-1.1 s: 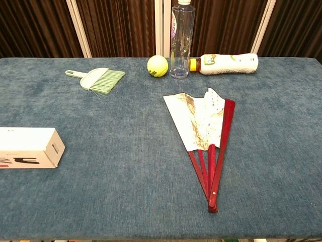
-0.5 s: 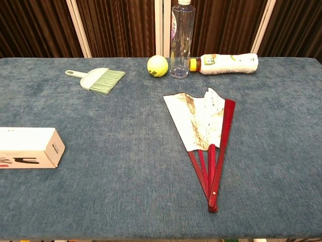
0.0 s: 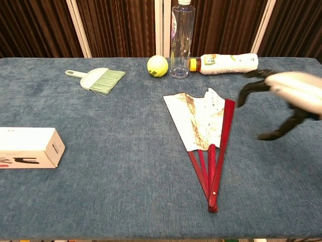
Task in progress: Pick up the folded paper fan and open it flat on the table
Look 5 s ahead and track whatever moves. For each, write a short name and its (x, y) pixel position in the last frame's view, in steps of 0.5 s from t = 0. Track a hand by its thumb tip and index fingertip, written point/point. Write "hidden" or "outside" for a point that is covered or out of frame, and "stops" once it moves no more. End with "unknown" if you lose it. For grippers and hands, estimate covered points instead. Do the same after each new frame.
paper folding fan with red ribs: (202, 134) (202, 135) (190, 129) (182, 121) (176, 94) (160, 44) (141, 30) (131, 26) (129, 28) (136, 32) (151, 47)
left robot hand: outside outside outside outside (5, 91)/(24, 38) (81, 79)/(96, 49) (109, 72)/(118, 51) (119, 65)/(119, 55) (114, 57)/(108, 55) (98, 53)/(84, 56) (74, 63)/(58, 56)
right robot hand: (259, 138)/(238, 106) (230, 143)/(214, 118) (212, 134)/(201, 122) (200, 116)/(194, 114) (193, 84)/(187, 80) (179, 38)/(174, 25) (151, 15)/(148, 4) (133, 6)/(137, 0) (134, 8)/(140, 0) (149, 2)/(156, 0) (201, 35)/(199, 25)

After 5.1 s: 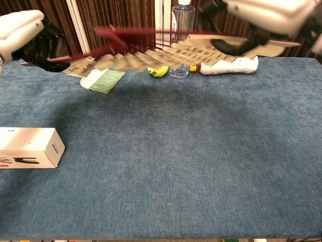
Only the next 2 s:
paper folding fan with red ribs: (153, 50) (167, 79) (172, 100) (175, 110) (177, 116)
left robot hand: (69, 65)/(53, 56) (80, 90)/(77, 80) (94, 117)/(98, 93) (84, 112)/(96, 75) (67, 98)/(88, 49)
right robot hand: (211, 42)/(207, 30) (232, 82)/(225, 75) (241, 113)/(233, 106) (263, 118)/(242, 90) (289, 117)/(251, 62)

